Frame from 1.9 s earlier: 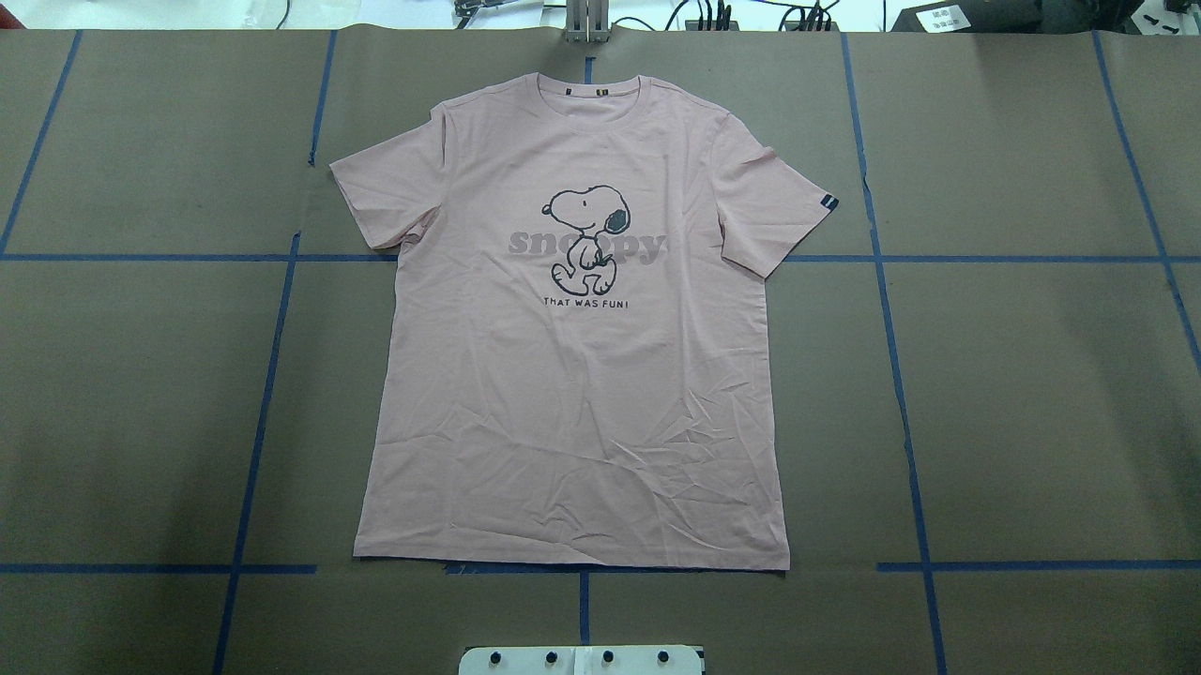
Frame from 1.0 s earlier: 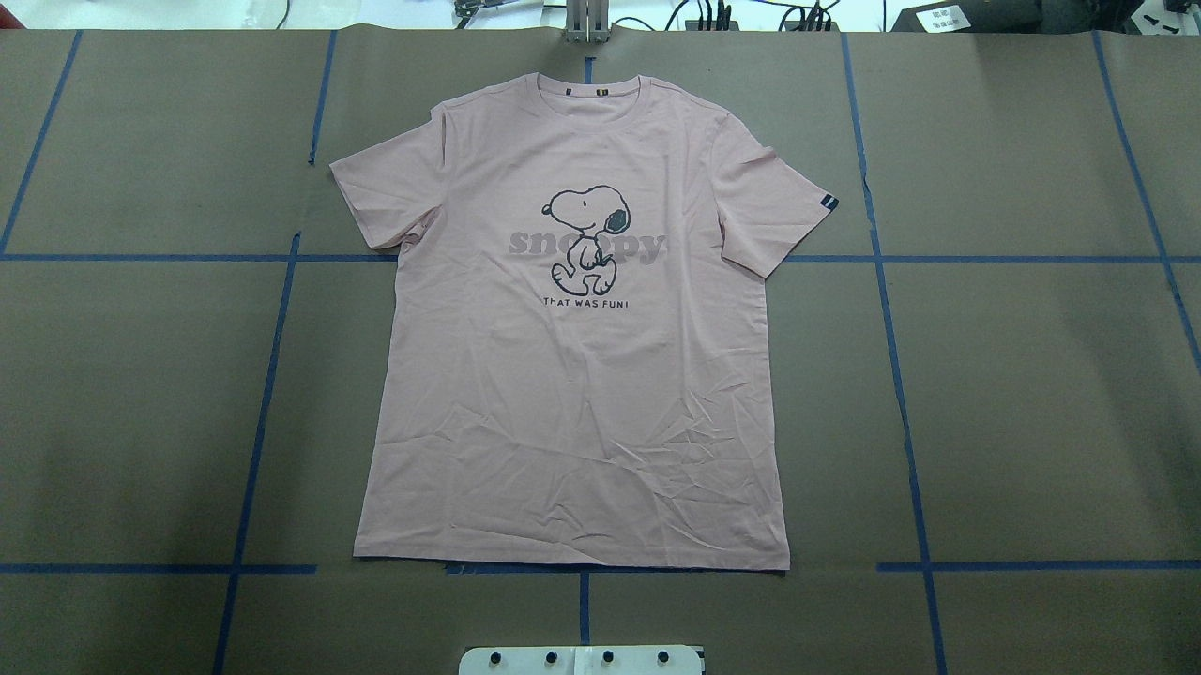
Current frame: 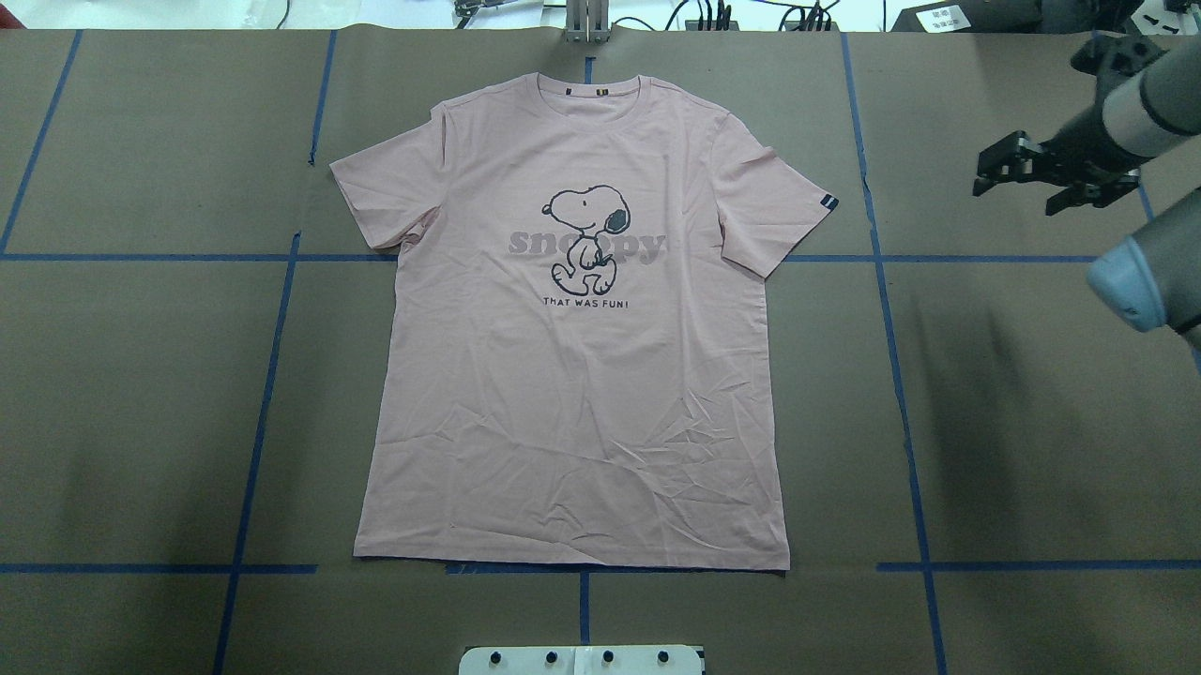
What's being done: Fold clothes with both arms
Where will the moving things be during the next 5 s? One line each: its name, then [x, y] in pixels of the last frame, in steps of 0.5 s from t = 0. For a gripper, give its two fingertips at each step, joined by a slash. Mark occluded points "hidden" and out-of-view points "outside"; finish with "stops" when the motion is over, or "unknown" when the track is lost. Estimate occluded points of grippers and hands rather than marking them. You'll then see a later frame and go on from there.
robot's left gripper: outside outside outside outside outside outside outside outside outside outside/[30, 149] [203, 142]/[264, 142]
robot's right gripper: [975, 193]/[1042, 210] [842, 167]/[898, 193] [821, 176]/[867, 200] [814, 185]/[852, 204] [818, 192]/[844, 205] [827, 197]/[828, 198] [766, 177]/[767, 178] [711, 178]/[712, 179] [676, 159]/[710, 178] [685, 134]/[742, 170] [782, 156]/[840, 200]

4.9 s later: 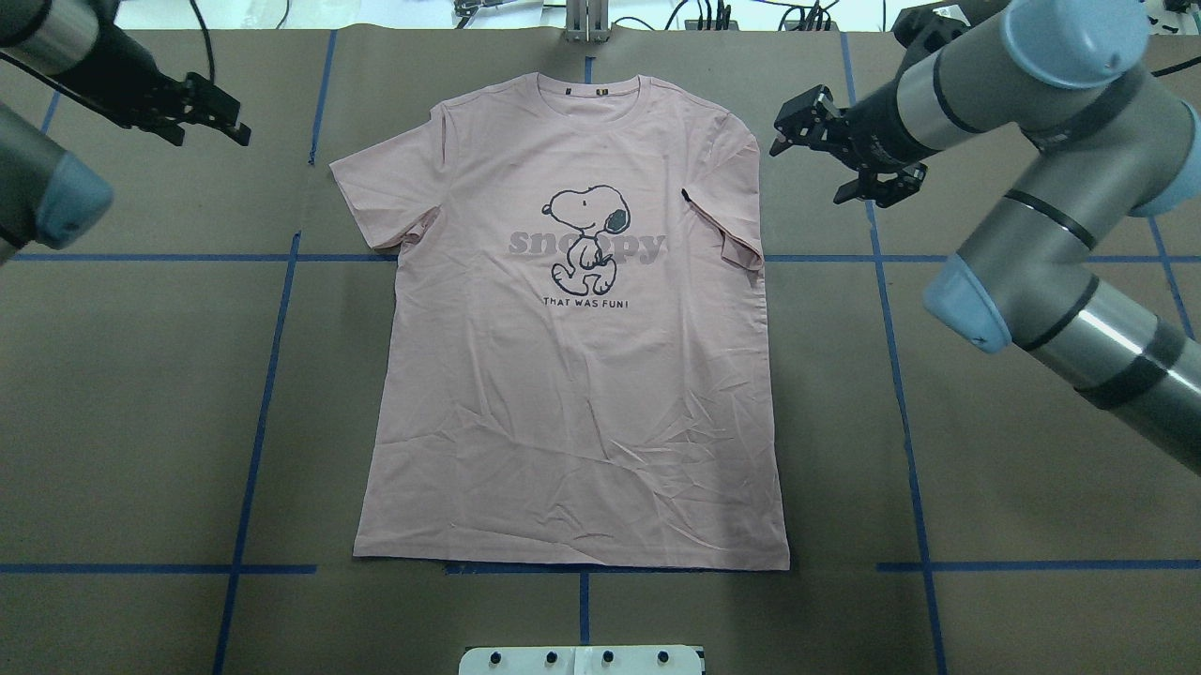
robot's left gripper: [182, 141]/[242, 141] [288, 156]/[344, 159] [316, 149]/[363, 153] [324, 156]/[364, 160] [347, 156]/[348, 156] [391, 149]/[391, 149] [461, 171]/[461, 171] [483, 150]/[483, 150] [476, 142]/[480, 141] [457, 165]/[507, 154] [426, 229]/[482, 216]
robot's right gripper: [772, 151]/[830, 194] [827, 183]/[886, 228] [832, 187]/[891, 232] [828, 185]/[887, 230] [826, 185]/[885, 230] [820, 187]/[880, 232] [820, 190]/[879, 234] [819, 191]/[878, 235] [818, 192]/[877, 235] [800, 223]/[859, 265] [727, 370]/[782, 412]

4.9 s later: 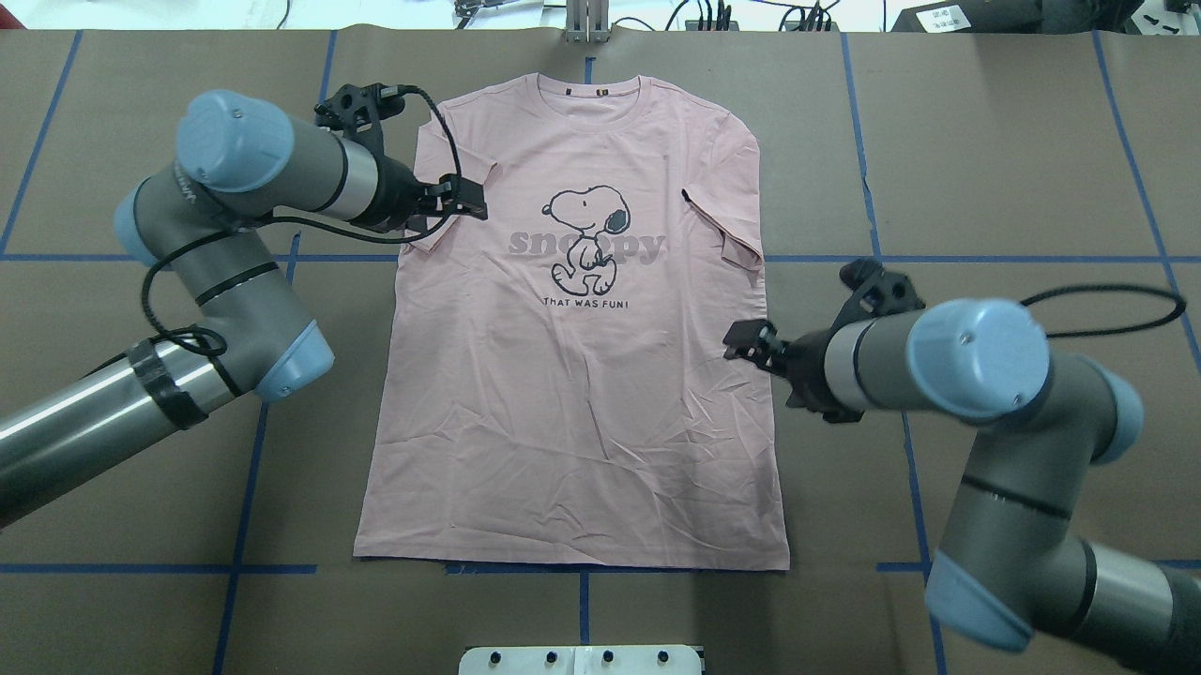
robot's left gripper: [431, 222]/[486, 210] [419, 238]/[476, 224] [419, 239]/[476, 224] [420, 239]/[477, 224] [421, 239]/[478, 223] [422, 239]/[479, 219] [410, 332]/[472, 306] [326, 471]/[395, 448] [334, 532]/[396, 510] [341, 543]/[393, 525] [354, 545]/[387, 534]
robot's right gripper: [732, 352]/[789, 394] [720, 481]/[776, 523] [738, 529]/[786, 570] [750, 533]/[795, 571] [761, 538]/[798, 569] [776, 554]/[778, 555] stops

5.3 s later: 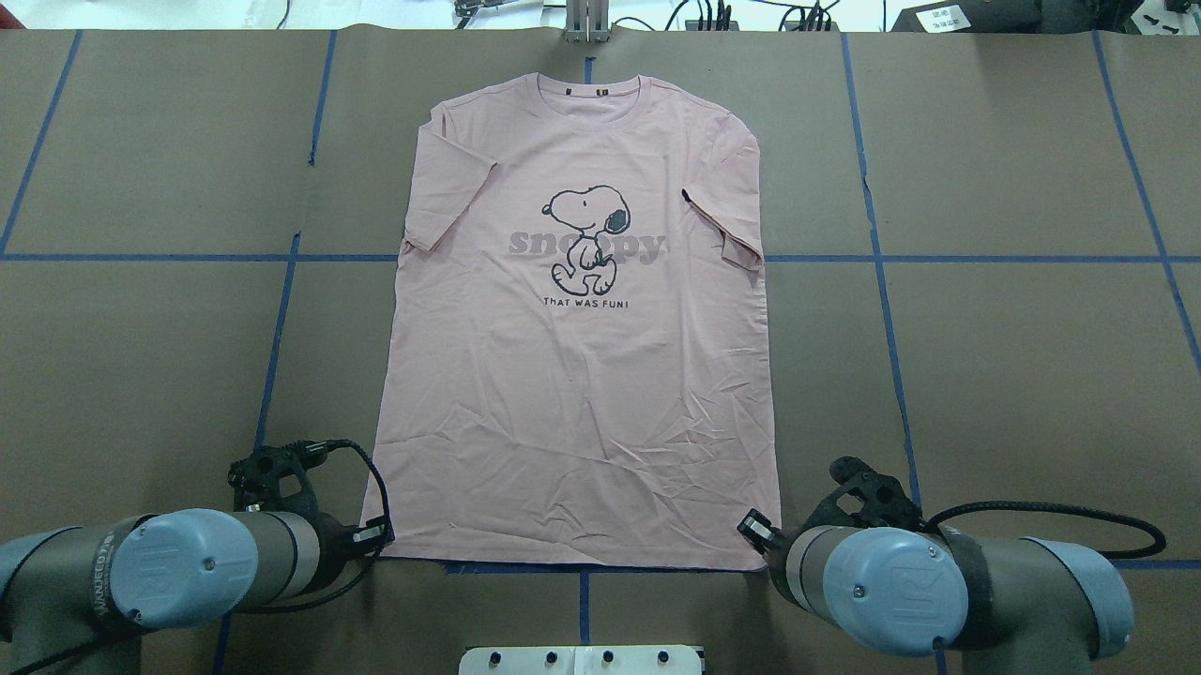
pink Snoopy T-shirt: [578, 330] [578, 330] [578, 330] [582, 338] [586, 332] [588, 299] [589, 267] [589, 242] [589, 230] stops
robot's left gripper: [356, 546]/[384, 537] [356, 553]/[382, 545] [360, 553]/[376, 548] [374, 555]/[376, 554] [372, 588]/[373, 587] [398, 446]/[399, 446] [404, 268]/[405, 267] [405, 192]/[406, 192] [408, 151]/[409, 151] [406, 133]/[406, 132] [410, 131]/[411, 130]
robot's right gripper: [771, 554]/[772, 555] [771, 553]/[772, 554] [770, 554]/[771, 555] [775, 554]/[777, 555] [811, 569]/[812, 570] [801, 444]/[802, 445] [780, 290]/[781, 291] [781, 197]/[782, 198] [769, 160]/[770, 160] [770, 144]/[771, 144] [766, 146]/[767, 147]

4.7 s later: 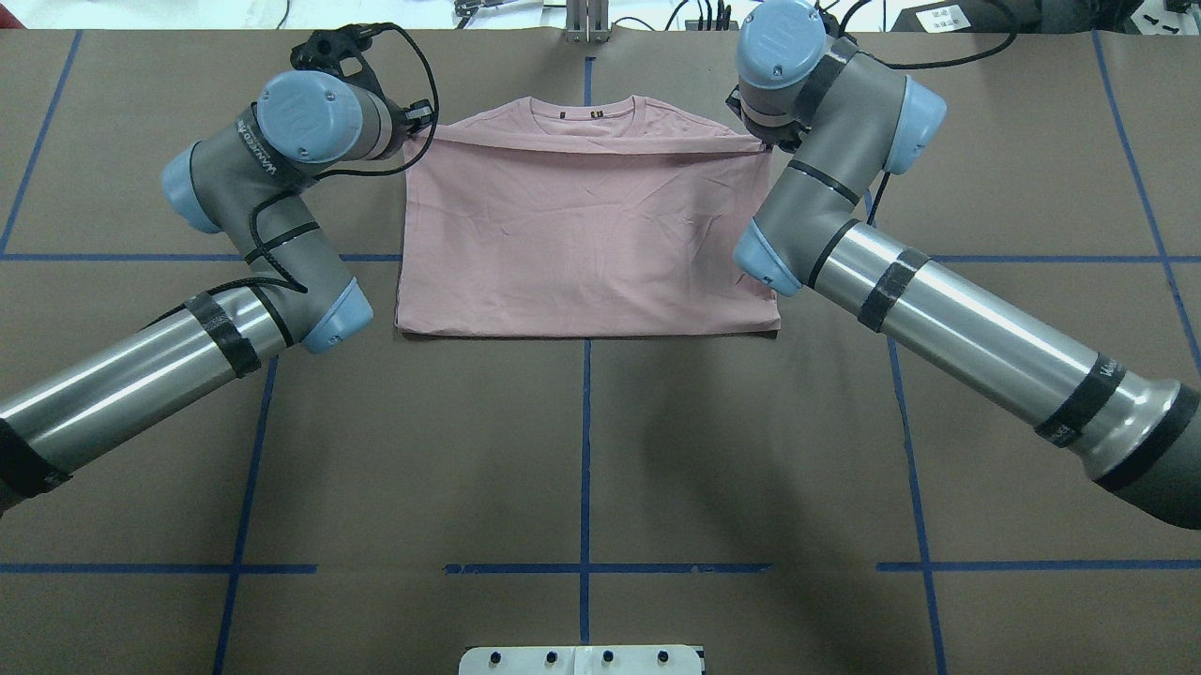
robot's right gripper: [770, 142]/[771, 143] [762, 154]/[763, 155] [751, 158]/[763, 166] [754, 150]/[784, 171] [777, 210]/[813, 239] [753, 267]/[788, 297] [746, 296]/[780, 323] [757, 307]/[787, 331] [760, 318]/[791, 342] [763, 325]/[787, 343] [771, 337]/[772, 338]

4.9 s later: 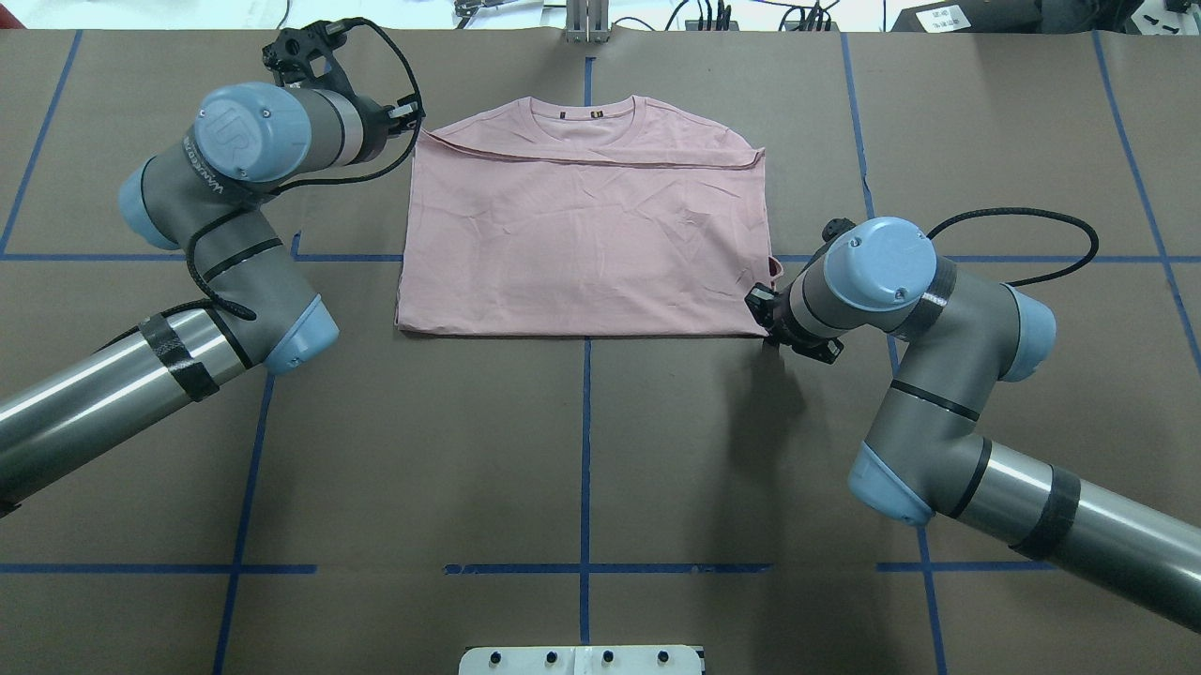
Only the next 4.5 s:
pink Snoopy T-shirt: [587, 223] [621, 284] [654, 344] [677, 425] [683, 450] stops
robot's left gripper: [397, 129]/[413, 122] [404, 119]/[419, 112] [418, 130]/[434, 122] [433, 184]/[451, 174] [442, 304]/[466, 292] [446, 396]/[482, 381] [444, 405]/[487, 388] [443, 399]/[485, 382] [439, 398]/[471, 385] [441, 398]/[466, 388]
robot's right gripper: [771, 338]/[772, 338] [790, 394]/[792, 395] [790, 601]/[792, 601] [773, 643]/[812, 667] [780, 417]/[852, 478] [829, 311]/[898, 371] stops

